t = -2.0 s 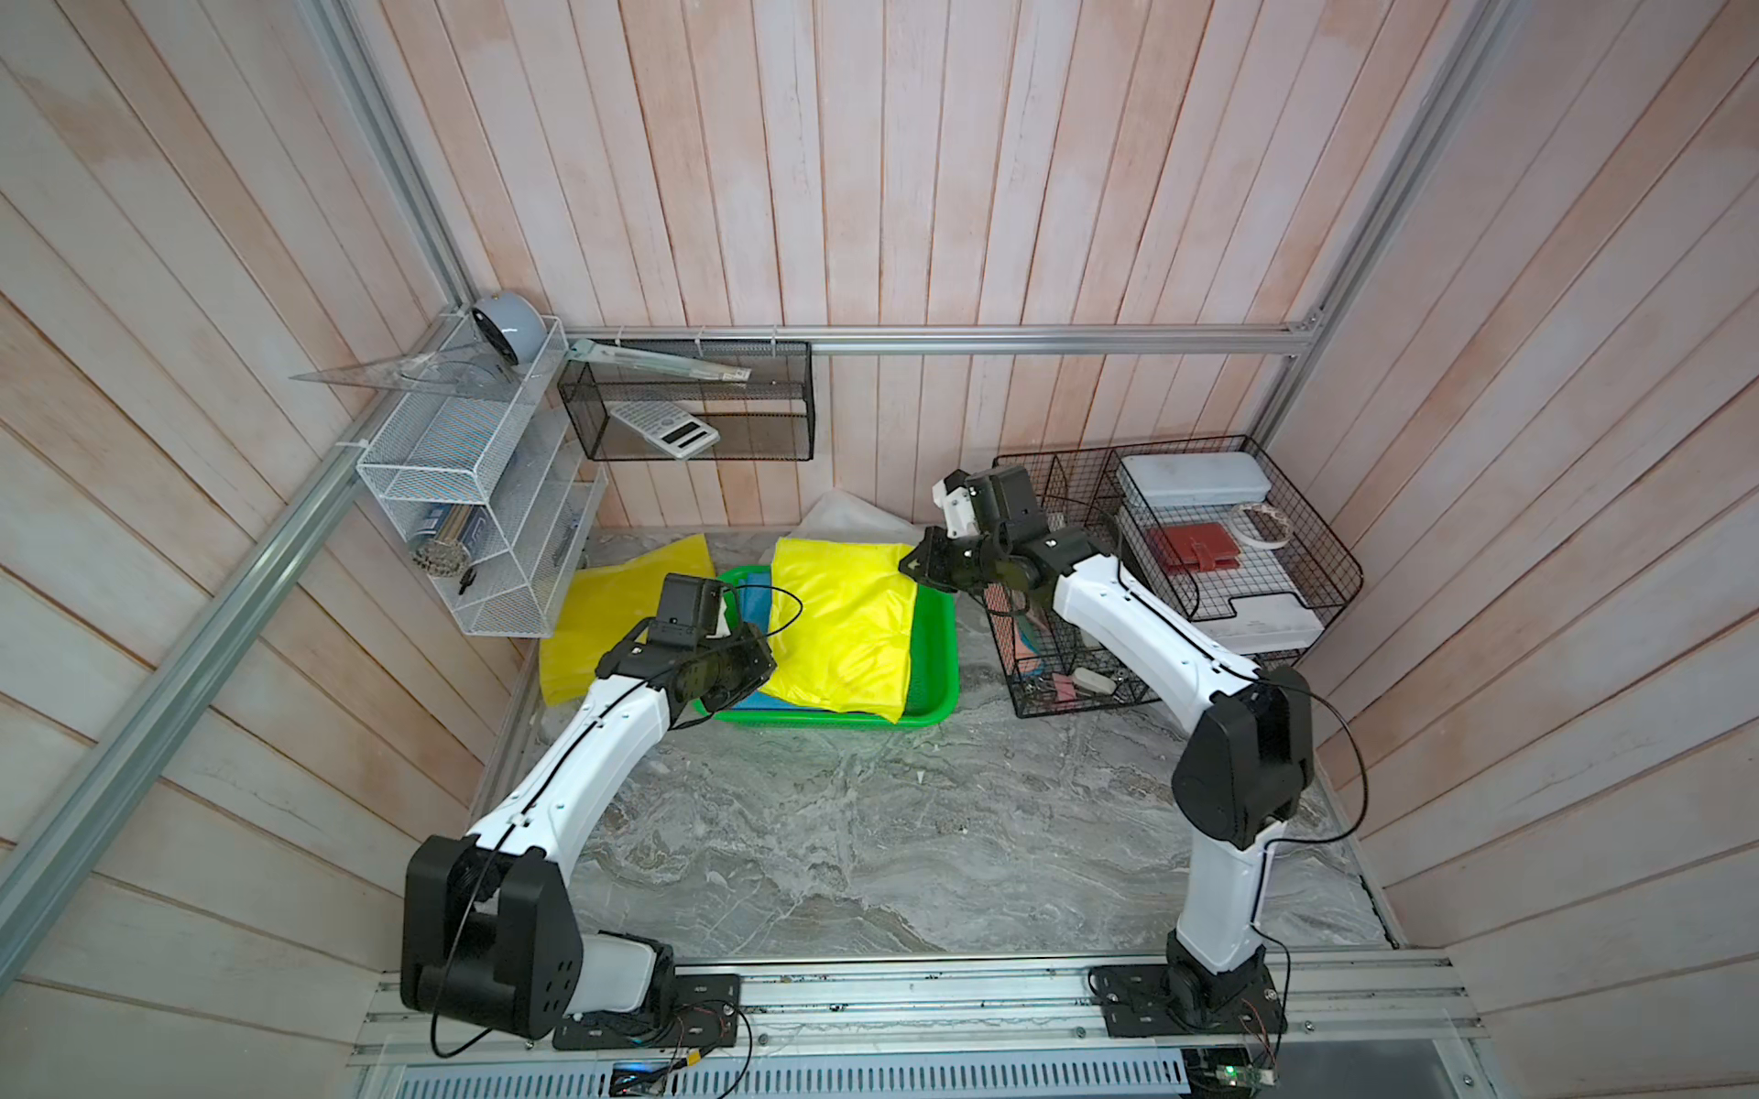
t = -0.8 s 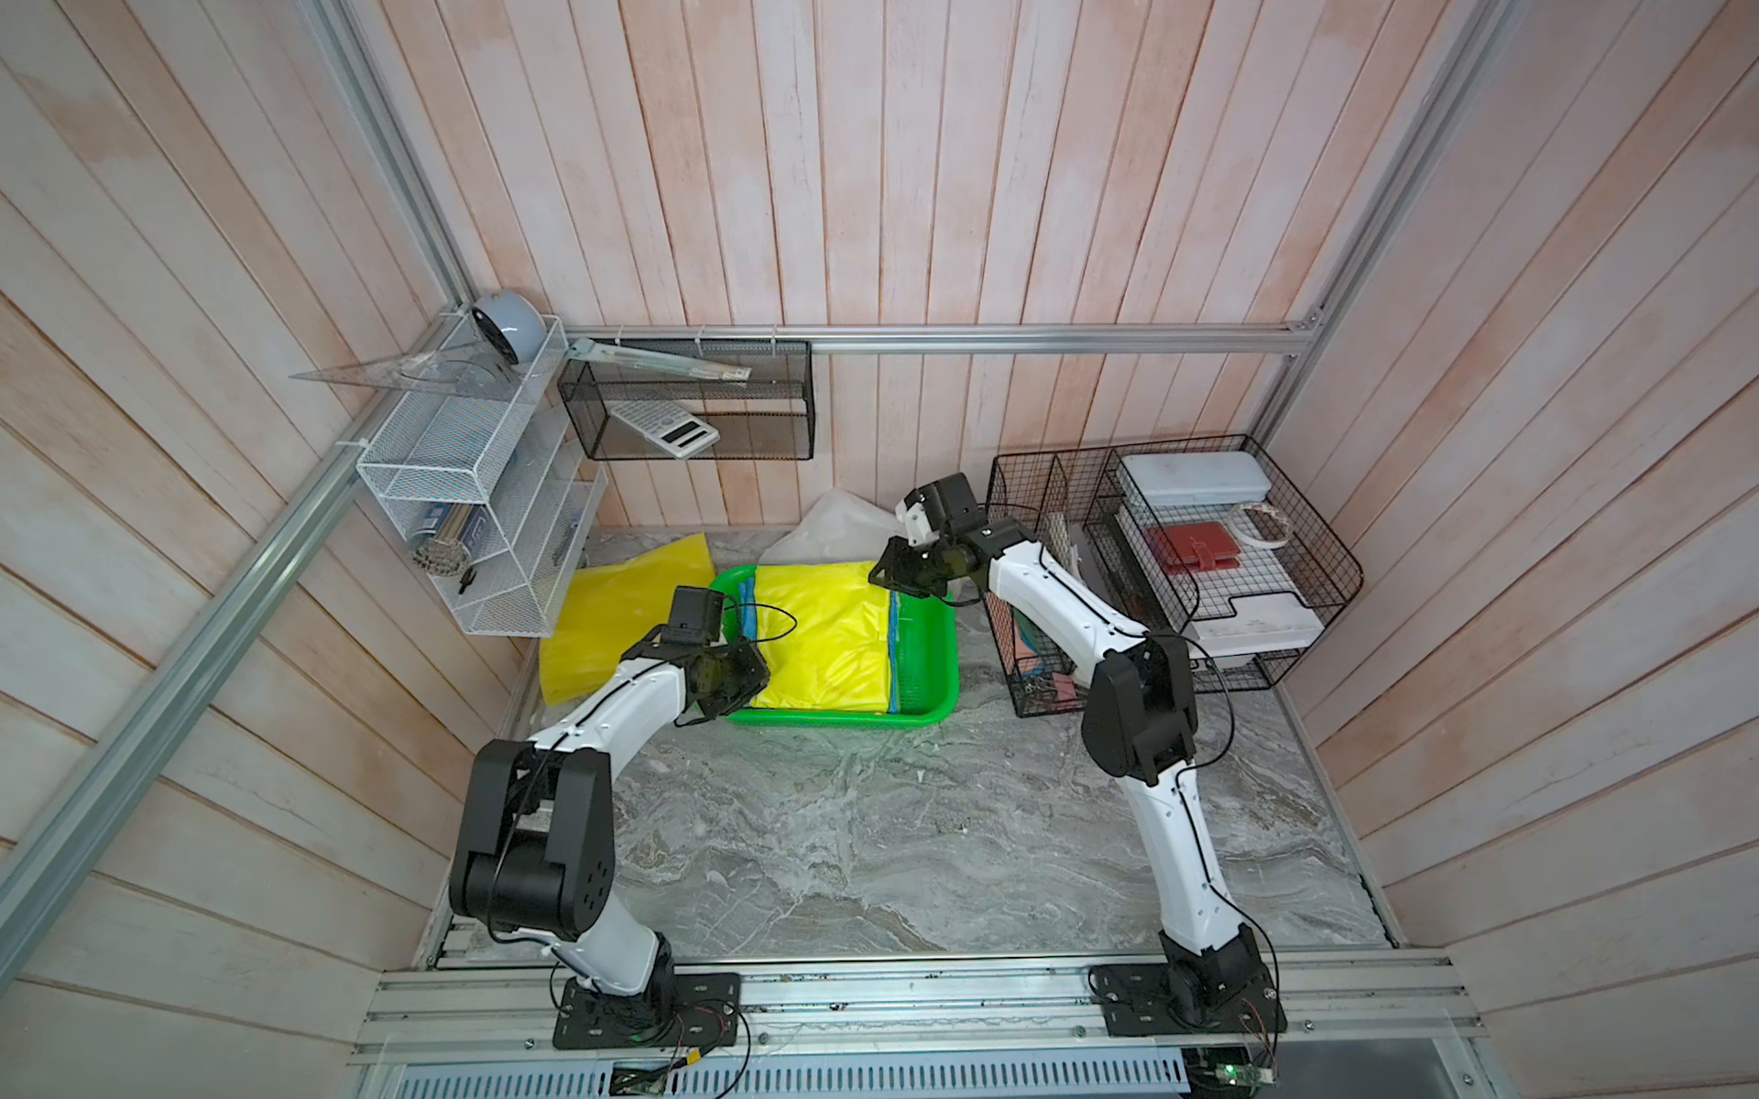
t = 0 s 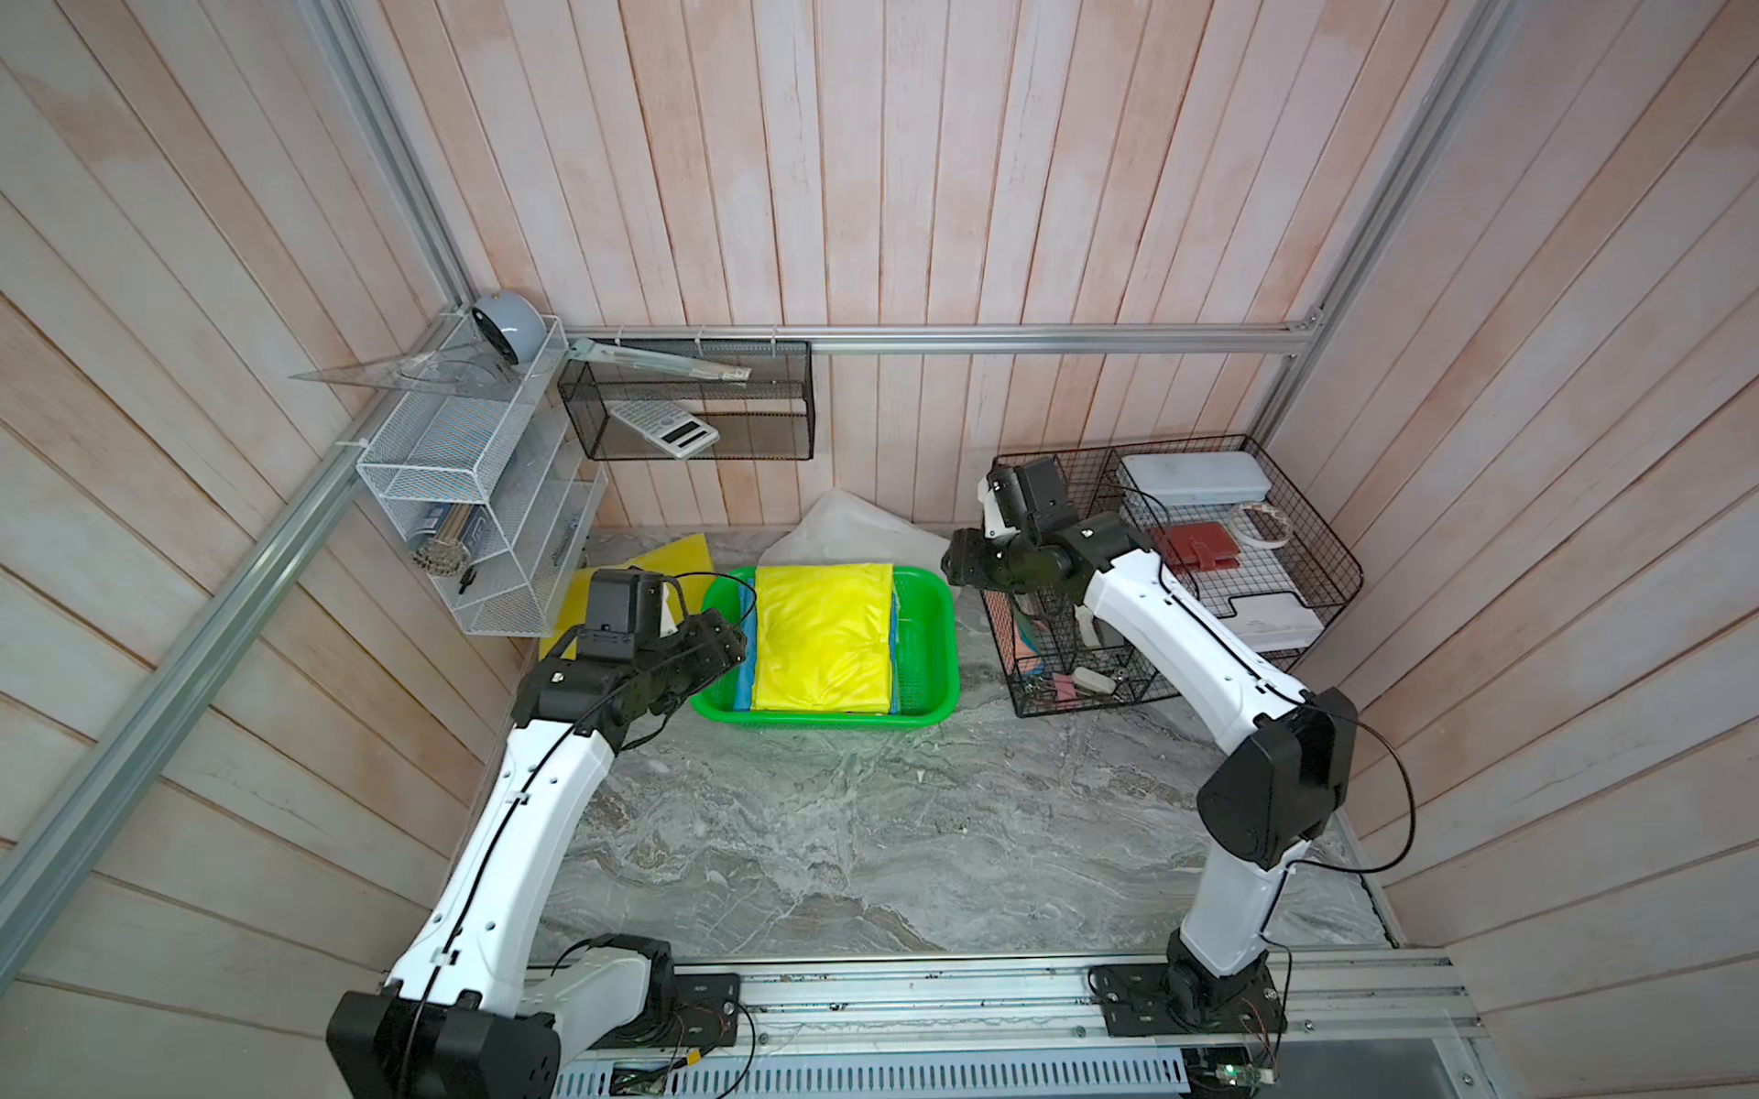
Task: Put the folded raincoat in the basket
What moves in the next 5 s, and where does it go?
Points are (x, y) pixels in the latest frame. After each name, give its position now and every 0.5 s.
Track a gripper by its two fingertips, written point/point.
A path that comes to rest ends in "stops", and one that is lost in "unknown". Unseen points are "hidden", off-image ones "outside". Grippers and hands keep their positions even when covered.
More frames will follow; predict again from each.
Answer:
green plastic basket: (825, 648) (825, 648) (825, 651) (833, 693) (838, 767) stops
folded yellow raincoat: (822, 637) (822, 637) (822, 640) (825, 684) (836, 756) stops
folded blue raincoat: (819, 646) (819, 646) (819, 648) (822, 692) (830, 765) stops
robot's left gripper: (701, 669)/(744, 638) (684, 729)/(731, 700) (671, 749)/(722, 722) (670, 759)/(721, 732) (670, 765)/(721, 737) (679, 752)/(728, 725) (698, 711)/(743, 683) (714, 695)/(755, 668) (716, 691)/(757, 663) (684, 664)/(721, 633) (704, 645)/(737, 615)
robot's right gripper: (940, 565)/(976, 570) (941, 629)/(978, 635) (936, 656)/(949, 657) (947, 699)/(958, 701) (965, 770)/(976, 772) (968, 772)/(1004, 775) (980, 607)/(1011, 611) (887, 569)/(909, 572) (895, 607)/(913, 610) (890, 676)/(904, 675) (888, 626)/(910, 626)

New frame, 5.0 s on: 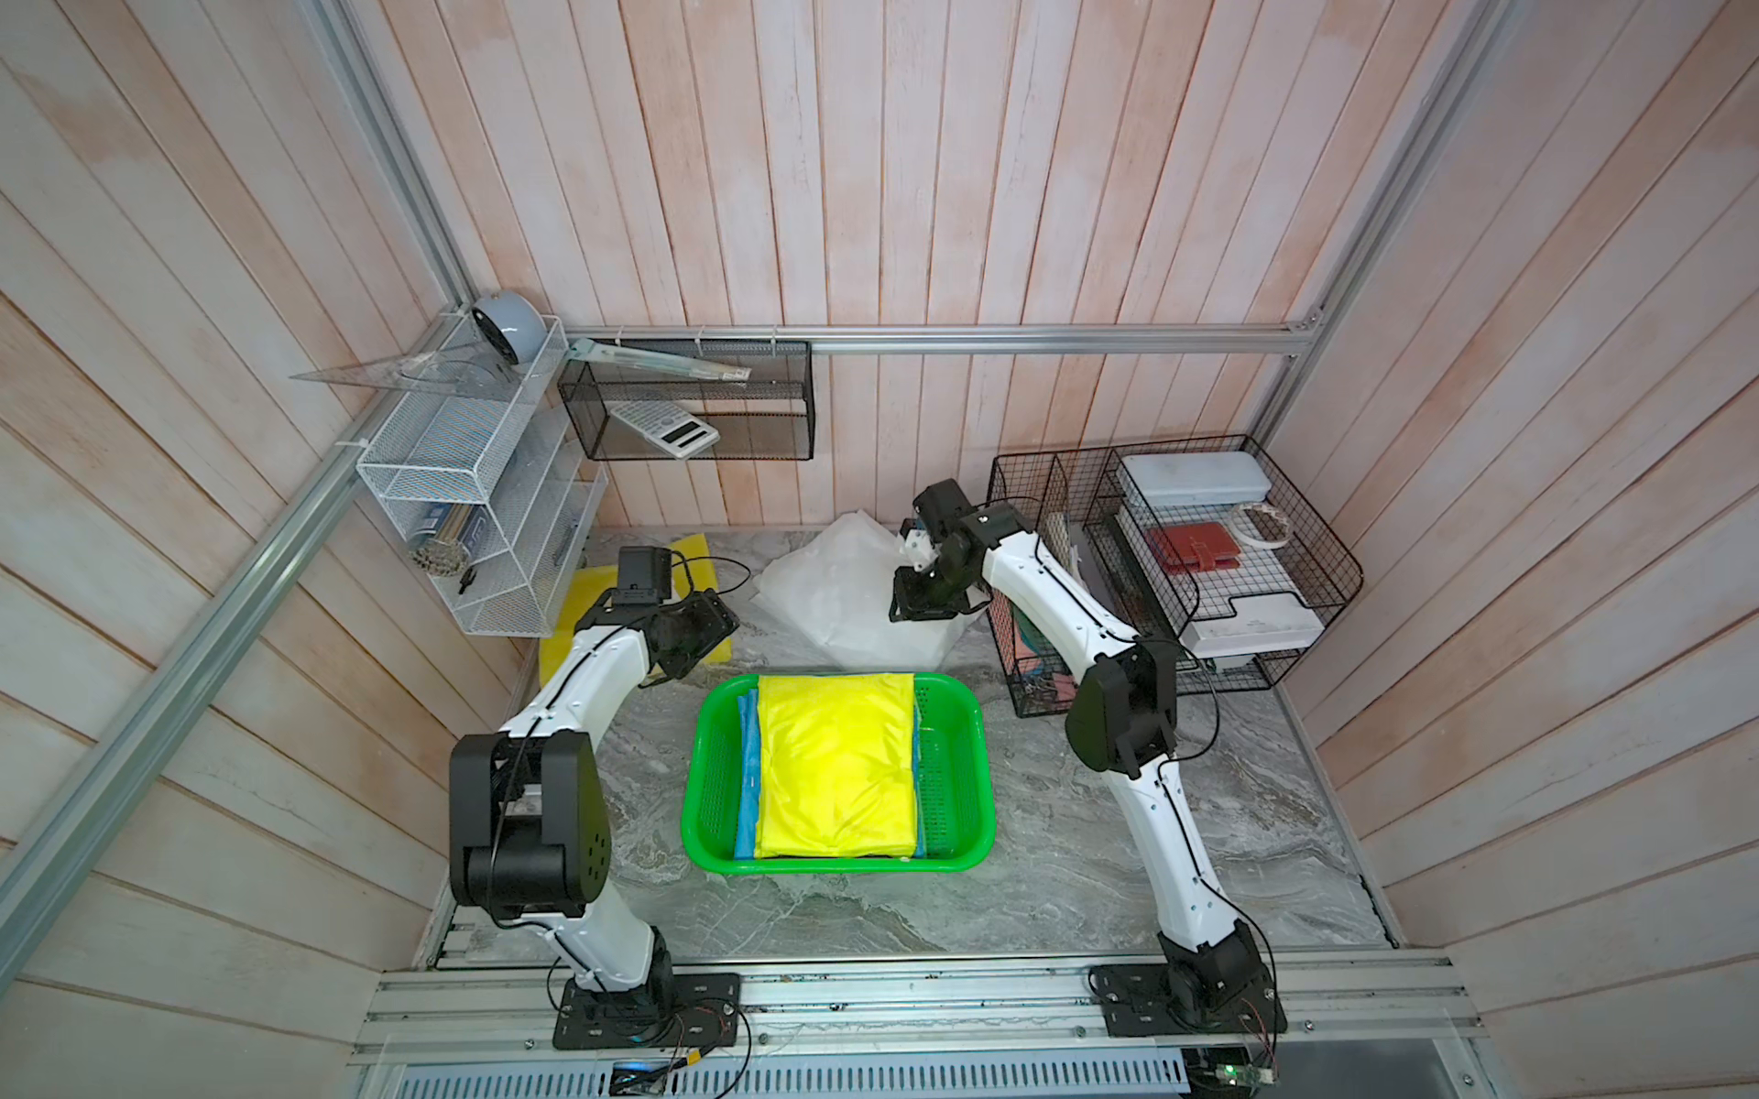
green plastic basket: (838, 775) (838, 775) (827, 815) (822, 832) stops
folded yellow raincoat: (836, 764) (836, 764) (822, 804) (816, 822) stops
folded blue raincoat: (830, 772) (830, 772) (815, 814) (808, 832) stops
folded white raincoat: (860, 591) (863, 591) (846, 623) (842, 637) stops
robot's left gripper: (705, 648)/(737, 618) (705, 666)/(738, 636) (697, 660)/(729, 629) (718, 644)/(748, 616) (750, 649)/(778, 622) (760, 631)/(779, 611) (769, 614)/(770, 614) (740, 623)/(741, 623) stops
robot's right gripper: (889, 618)/(910, 618) (898, 592)/(913, 596) (875, 661)/(890, 660) (887, 661)/(902, 661) (888, 661)/(903, 662) (891, 663)/(906, 663) (889, 658)/(915, 658) (918, 630)/(953, 634) (906, 648)/(915, 650) (906, 669)/(913, 670) (938, 664)/(945, 664)

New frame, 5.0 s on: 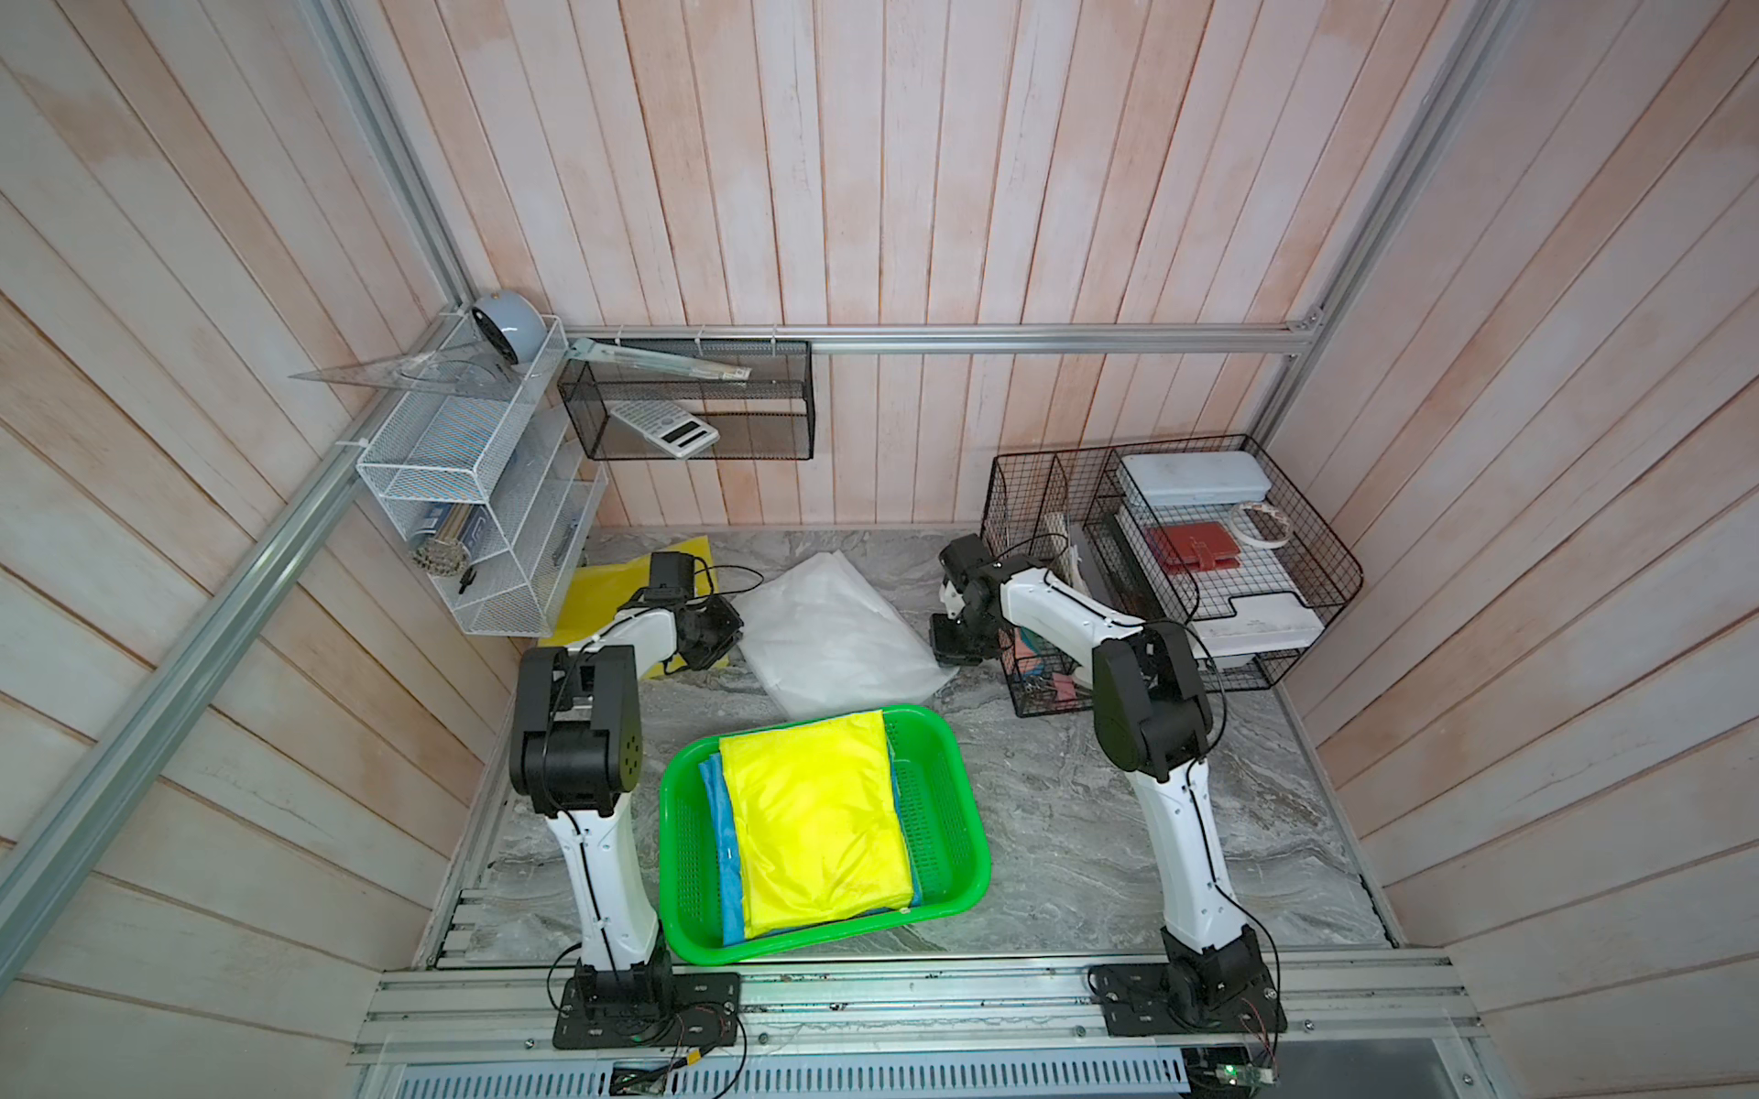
folded white raincoat: (836, 640) (833, 641) (830, 642) (827, 643) (825, 640) (829, 600) (825, 582) (822, 615) (824, 684) (829, 742) (824, 772)
robot's left gripper: (738, 635)/(738, 634) (732, 635)/(732, 634) (731, 635)/(732, 634) (732, 635)/(732, 635) (730, 630)/(731, 629) (725, 588)/(725, 587) (712, 565)/(712, 565) (701, 596)/(701, 595) (728, 755)/(729, 754) (728, 815)/(729, 814) (737, 857)/(738, 856)
robot's right gripper: (940, 664)/(947, 664) (944, 673)/(972, 674) (927, 645)/(958, 654) (915, 666)/(934, 676) (922, 657)/(924, 659) (931, 589)/(933, 590) (937, 570)/(939, 571) (947, 576)/(949, 577) (939, 608)/(942, 609) (911, 640)/(913, 641) (902, 667)/(904, 667)

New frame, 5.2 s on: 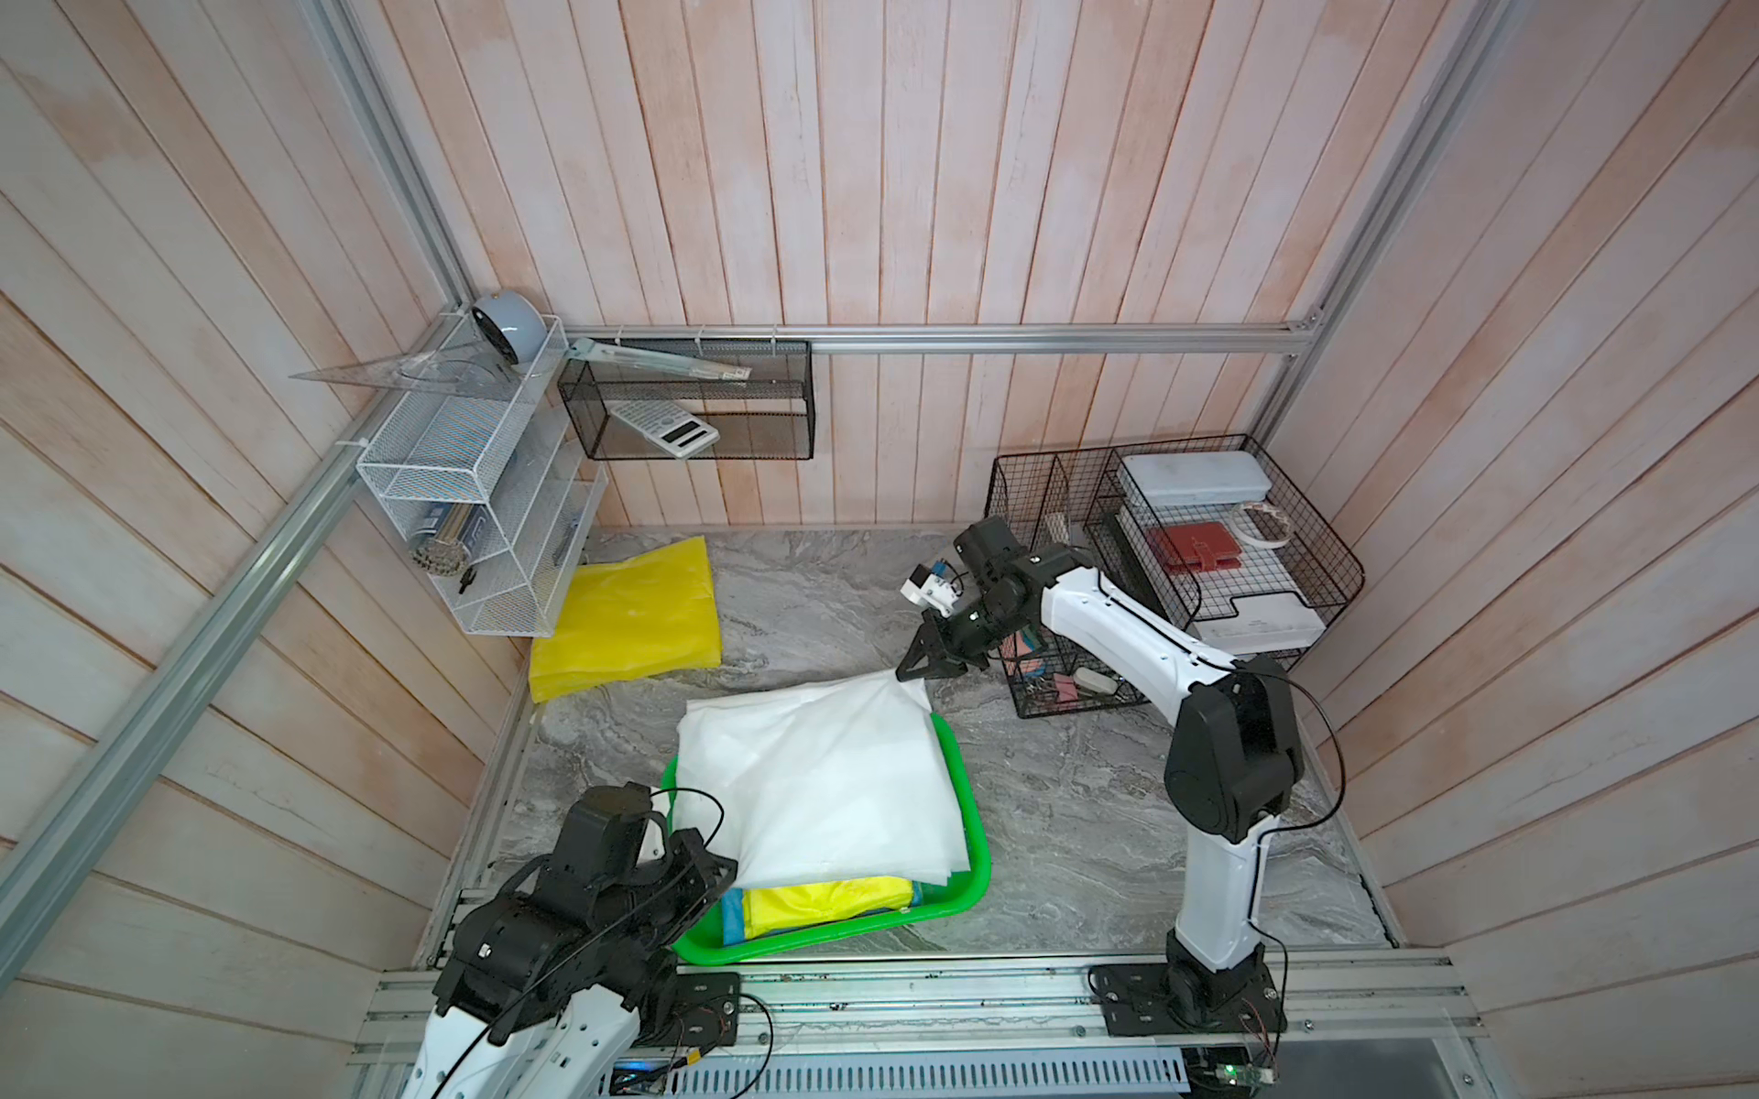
folded white raincoat: (822, 783) (820, 787) (822, 782) (818, 790) (811, 803) (805, 816) stops
robot's left gripper: (737, 873)/(737, 872) (723, 925)/(749, 900) (732, 906)/(767, 881) (743, 743)/(778, 718) (736, 643)/(766, 617) (742, 671)/(769, 649) (740, 731)/(752, 721) (708, 757)/(721, 746) (704, 753)/(723, 735) (716, 767)/(735, 748) (703, 742)/(723, 722)
robot's right gripper: (898, 675)/(900, 676) (899, 677)/(901, 677) (900, 681)/(901, 681) (897, 683)/(899, 683) (887, 696)/(889, 696) (884, 689)/(905, 690) (880, 680)/(895, 682) (837, 762)/(849, 762) (840, 744)/(852, 746) (801, 789)/(815, 790) (764, 797)/(779, 798)

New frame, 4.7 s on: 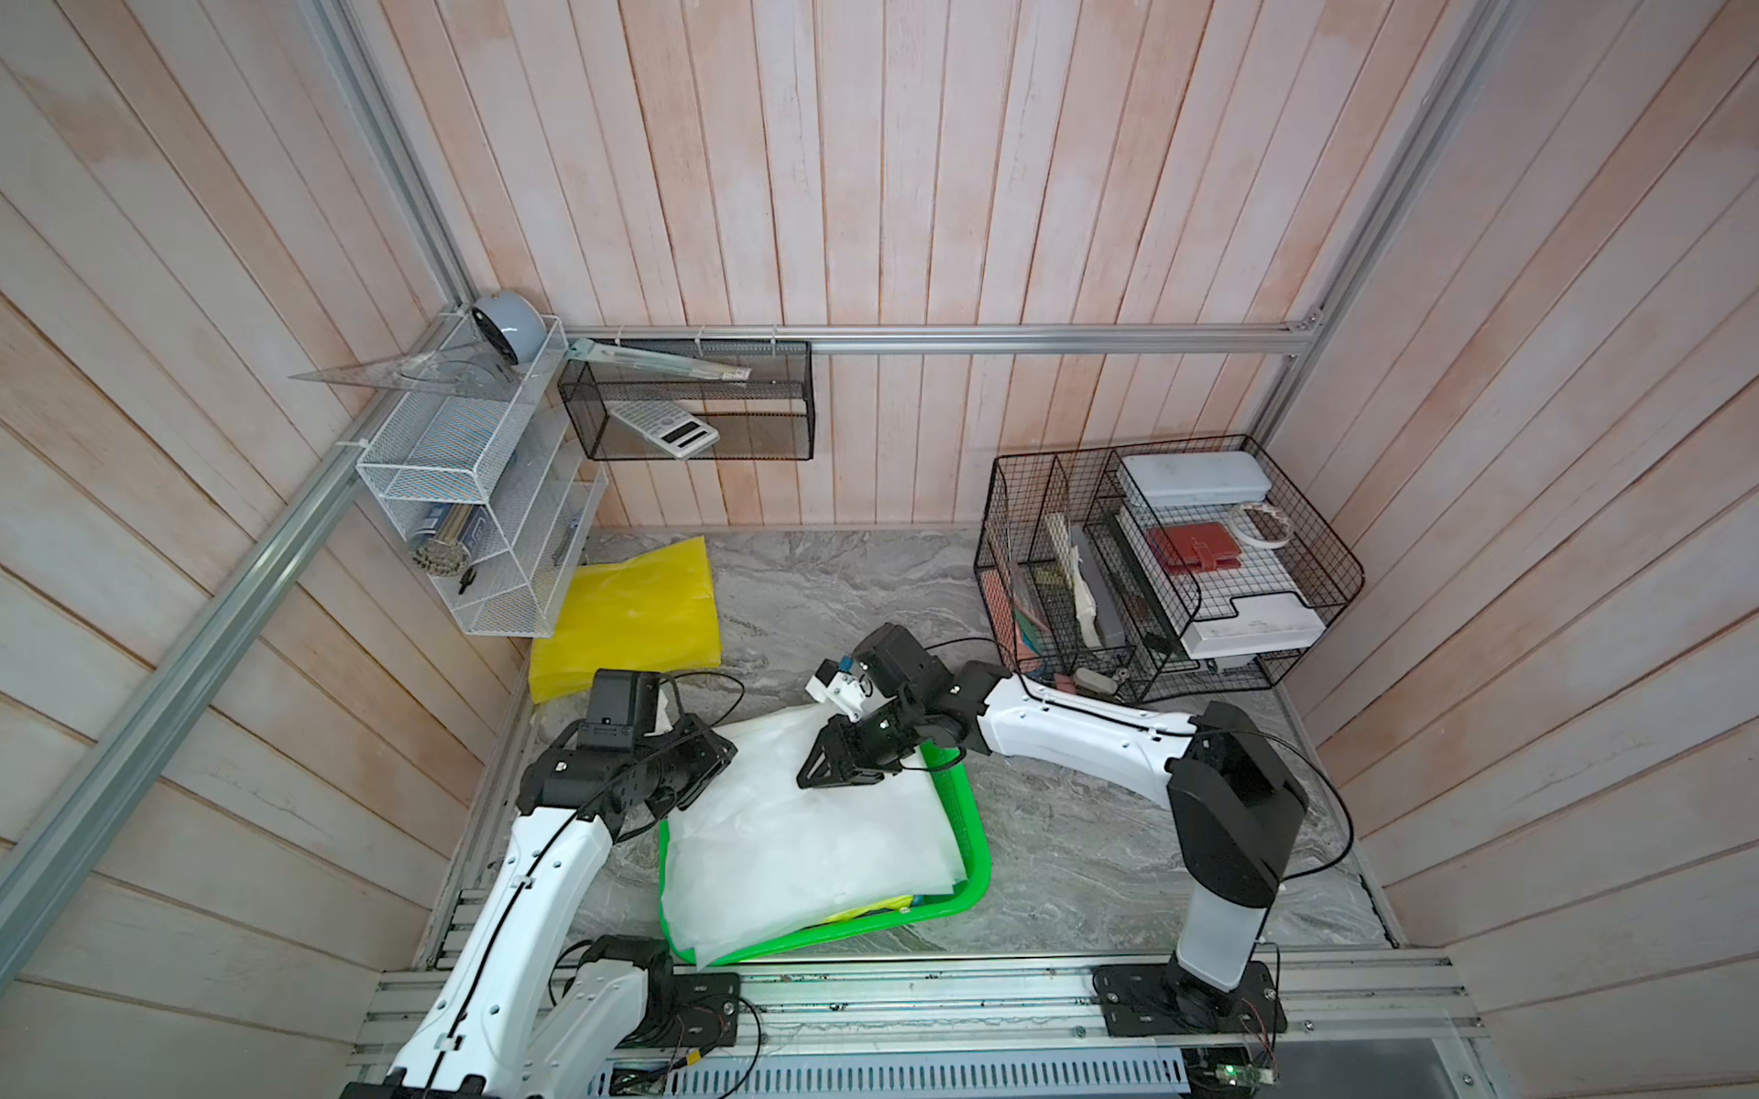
green plastic basket: (822, 832) (822, 832) (846, 772) (867, 726) (877, 712) stops
folded yellow raincoat: (816, 822) (816, 822) (842, 765) (863, 721) (871, 709) stops
folded white raincoat: (805, 819) (805, 824) (836, 761) (859, 712) (866, 698) stops
folded yellow raincoat: (629, 618) (629, 618) (629, 618) (629, 618) (629, 618) (629, 618) (627, 618) (623, 640) (631, 701) (632, 734) (632, 734)
robot's left gripper: (716, 768)/(735, 749) (696, 748)/(718, 727) (688, 752)/(712, 729) (683, 738)/(706, 713) (678, 680)/(704, 651) (700, 634)/(735, 615) (698, 663)/(728, 654) (700, 684)/(701, 684) (695, 793)/(696, 792) (689, 828)/(690, 827) (694, 827)/(695, 826)
robot's right gripper: (798, 783)/(812, 784) (755, 826)/(770, 825) (785, 789)/(797, 791) (819, 704)/(836, 708) (862, 630)/(885, 635) (898, 656)/(920, 660) (897, 654)/(919, 657) (897, 664)/(919, 668) (895, 662)/(916, 668) (898, 741)/(918, 740) (947, 869)/(977, 850)

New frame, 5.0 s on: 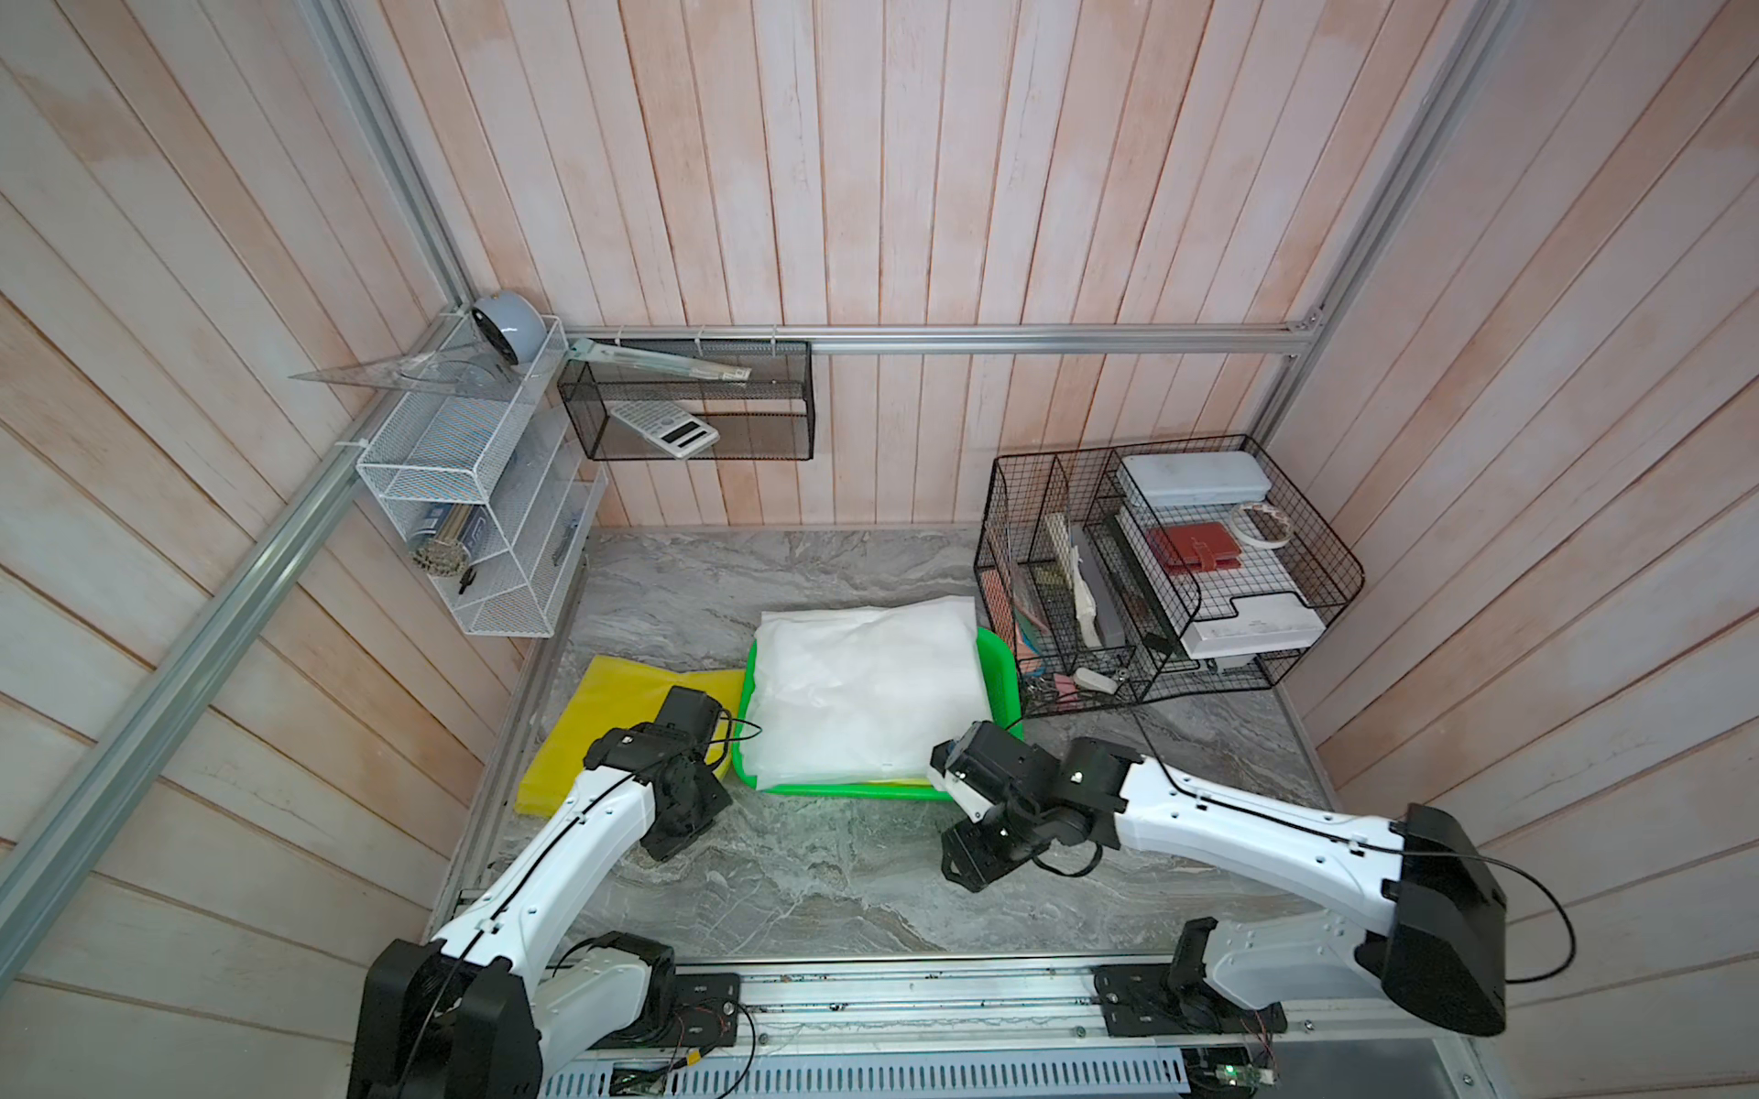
green plastic basket: (877, 712) (871, 670) (874, 621) stops
folded yellow raincoat: (871, 709) hidden hidden (871, 610) stops
folded white raincoat: (869, 695) (860, 654) (863, 602) stops
folded yellow raincoat: (632, 734) (632, 736) (646, 753) (687, 794) (771, 817) (838, 835) (838, 835) (837, 835) (849, 830) (863, 824) (863, 824)
robot's left gripper: (695, 827)/(696, 826) (700, 826)/(701, 825) (727, 828)/(728, 827) (787, 859)/(788, 859) (925, 850)/(943, 845) (869, 781)/(914, 764) (724, 841)/(758, 813) (724, 850)/(758, 824) (709, 823)/(753, 789) (726, 814)/(767, 781) (730, 797)/(758, 773)
robot's right gripper: (945, 872)/(976, 853) (844, 786)/(876, 773) (854, 724)/(889, 711) (890, 764)/(929, 754) (965, 782)/(1005, 784) (970, 769)/(1006, 776) (947, 830)/(981, 839) (934, 842)/(948, 848) (958, 850)/(960, 851) stops

